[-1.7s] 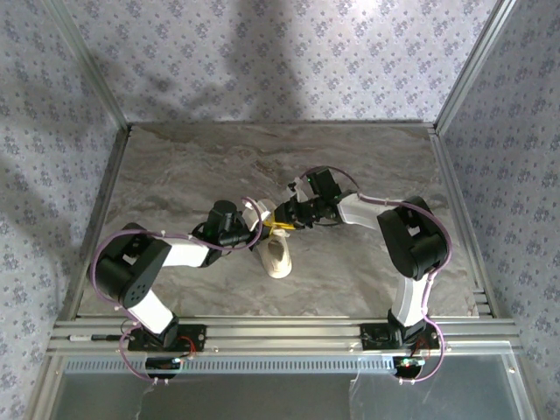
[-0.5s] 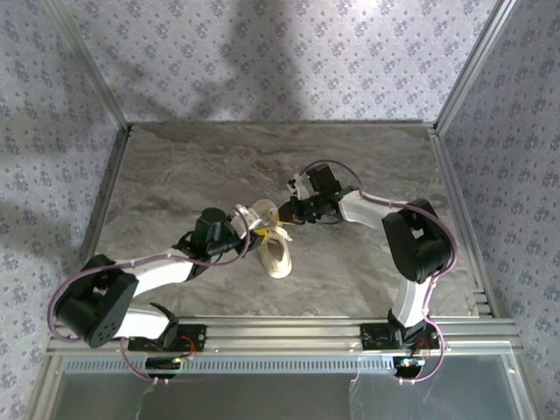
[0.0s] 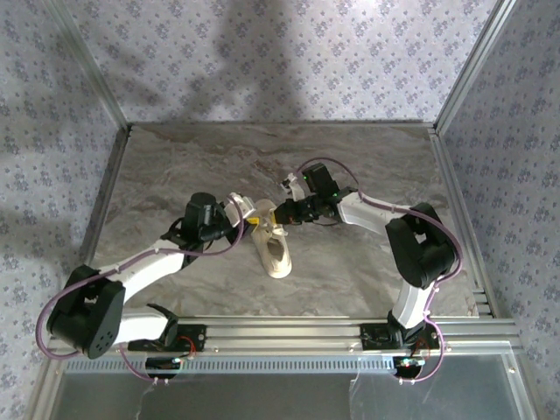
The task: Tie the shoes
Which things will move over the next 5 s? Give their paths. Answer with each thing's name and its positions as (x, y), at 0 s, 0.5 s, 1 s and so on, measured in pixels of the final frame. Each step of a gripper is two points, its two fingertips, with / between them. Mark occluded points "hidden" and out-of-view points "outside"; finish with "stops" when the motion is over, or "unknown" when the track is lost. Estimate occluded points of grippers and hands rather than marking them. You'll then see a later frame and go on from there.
robot's left gripper: (252, 212)/(257, 220) (262, 216)/(265, 225) (269, 218)/(271, 227) (269, 223)/(269, 223) (265, 229)/(265, 229) (264, 230)/(264, 230) (265, 230)/(265, 230) (267, 227)/(267, 227) (269, 225)/(269, 226) (269, 222)/(270, 225) (268, 216)/(271, 226)

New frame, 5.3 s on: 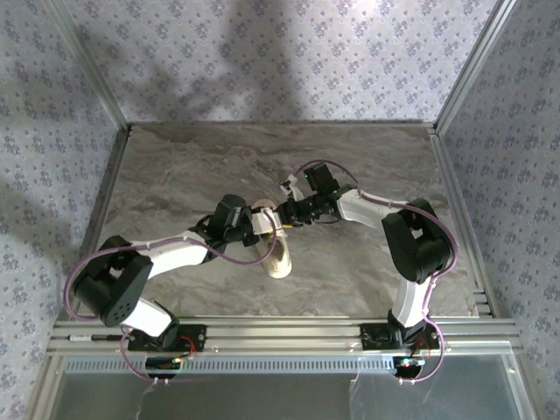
robot's left gripper: (268, 215)/(272, 226) (273, 219)/(273, 219) (271, 221)/(271, 221) (270, 225)/(270, 225) (274, 221)/(274, 221) (273, 221)/(273, 221) (273, 221)/(273, 221) (271, 220)/(272, 223) (262, 206)/(274, 236) (249, 204)/(264, 233) (229, 205)/(253, 225)
robot's right gripper: (270, 223)/(272, 224) (270, 221)/(274, 222) (279, 212)/(285, 214) (274, 219)/(281, 222) (278, 217)/(284, 220) (273, 217)/(278, 220) stops

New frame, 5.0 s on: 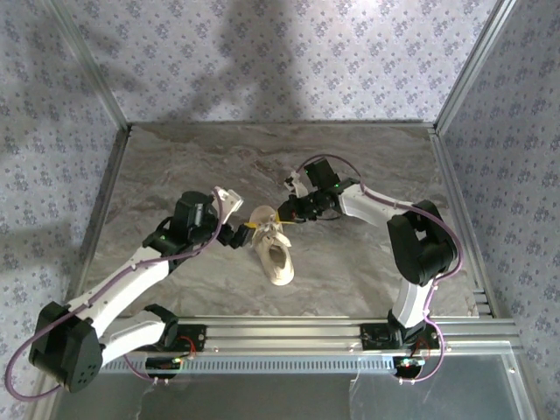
robot's left gripper: (229, 206)/(253, 225) (231, 235)/(251, 244) (247, 239)/(253, 242) (249, 236)/(249, 236) (263, 237)/(263, 237) (279, 245)/(279, 245) (278, 237)/(288, 244) (272, 225)/(287, 236) (231, 214)/(244, 213) (245, 230)/(252, 228) (252, 231)/(259, 229)
robot's right gripper: (276, 220)/(277, 220) (277, 221)/(277, 221) (277, 221)/(277, 221) (277, 220)/(277, 220) (273, 216)/(273, 216) (261, 220)/(261, 220) (253, 222)/(253, 222) (258, 208)/(267, 206) (290, 234)/(300, 230) (288, 247)/(299, 241) (283, 245)/(292, 239)

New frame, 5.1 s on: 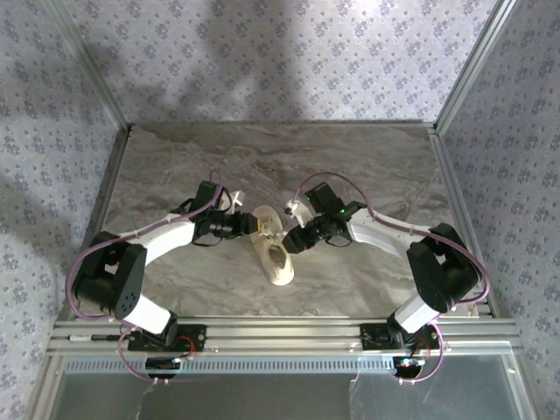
robot's left gripper: (252, 230)/(259, 228) (256, 227)/(263, 225) (257, 231)/(257, 231) (249, 232)/(249, 232) (245, 246)/(245, 246) (243, 250)/(243, 250) (242, 251)/(242, 251) (238, 255)/(238, 255) (230, 251)/(240, 251) (242, 245)/(250, 246) (258, 228)/(264, 229)
robot's right gripper: (284, 246)/(292, 240) (283, 247)/(291, 240) (288, 245)/(288, 245) (291, 246)/(291, 246) (299, 250)/(299, 250) (300, 246)/(300, 246) (302, 244)/(302, 244) (301, 246)/(301, 246) (301, 229)/(311, 225) (282, 235)/(291, 231) (276, 236)/(282, 233)

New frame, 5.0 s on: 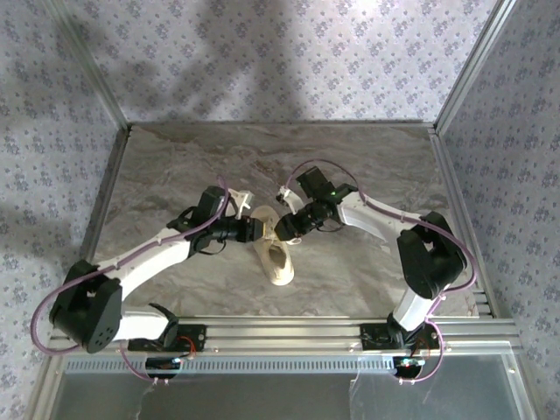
robot's left gripper: (258, 228)/(264, 229) (264, 230)/(272, 231) (262, 234)/(270, 235) (262, 234)/(270, 235) (261, 235)/(269, 236) (260, 235)/(269, 236) (260, 235)/(269, 236) (259, 235)/(268, 236) (258, 235)/(267, 235) (255, 236)/(267, 237) (232, 224)/(246, 225)
robot's right gripper: (276, 236)/(282, 233) (275, 236)/(279, 233) (276, 237)/(276, 237) (280, 234)/(280, 234) (283, 234)/(285, 233) (281, 234)/(284, 232) (282, 235)/(282, 235) (288, 230)/(288, 230) (299, 227)/(299, 227) (302, 226)/(307, 223) (283, 227)/(291, 220)

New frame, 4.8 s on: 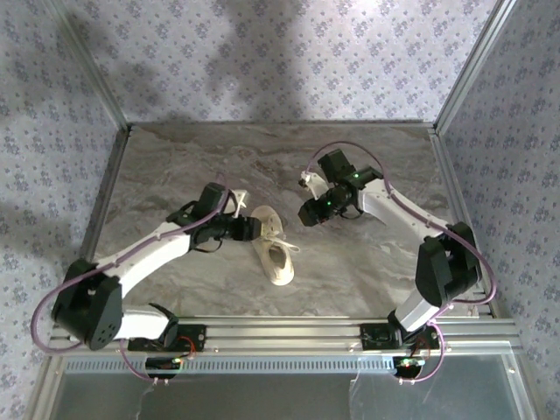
robot's left gripper: (245, 228)/(260, 229) (229, 252)/(240, 252) (241, 243)/(251, 248) (249, 237)/(256, 242) (250, 231)/(255, 233) (252, 232)/(258, 233) (255, 231)/(259, 231) (253, 233)/(253, 233) (240, 244)/(240, 244) (229, 254)/(237, 254) (223, 233)/(235, 229)
robot's right gripper: (302, 220)/(310, 216) (260, 241)/(267, 233) (266, 235)/(270, 231) (270, 232)/(272, 230) (271, 231)/(272, 230) (270, 231)/(272, 230) (270, 231)/(271, 231) (270, 232)/(271, 231) (271, 232)/(271, 231) (270, 234)/(276, 228) (291, 224)/(301, 217)

